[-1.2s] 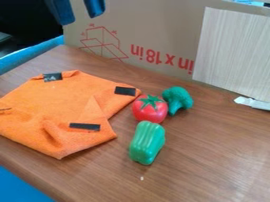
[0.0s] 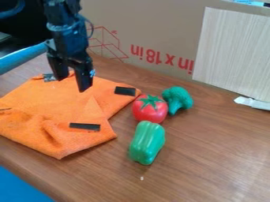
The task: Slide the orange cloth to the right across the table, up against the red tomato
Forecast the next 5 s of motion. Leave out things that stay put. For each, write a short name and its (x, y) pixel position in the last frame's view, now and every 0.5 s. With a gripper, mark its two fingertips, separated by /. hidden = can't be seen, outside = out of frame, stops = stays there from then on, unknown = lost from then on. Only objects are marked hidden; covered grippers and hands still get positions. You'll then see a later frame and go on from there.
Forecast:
orange cloth: (60, 111) (60, 111) (61, 109) (62, 105) (64, 102) (65, 98) (69, 95) (71, 93) (77, 91) (87, 90) (94, 91)
black robot gripper: (62, 79)/(84, 90) (56, 91)/(78, 102) (54, 96)/(75, 107) (57, 91)/(79, 100) (59, 86)/(82, 93) (63, 80)/(86, 86) (68, 75)/(91, 81) (72, 71)/(94, 78) (80, 68)/(100, 77) (93, 66)/(113, 76) (98, 48)/(120, 54)

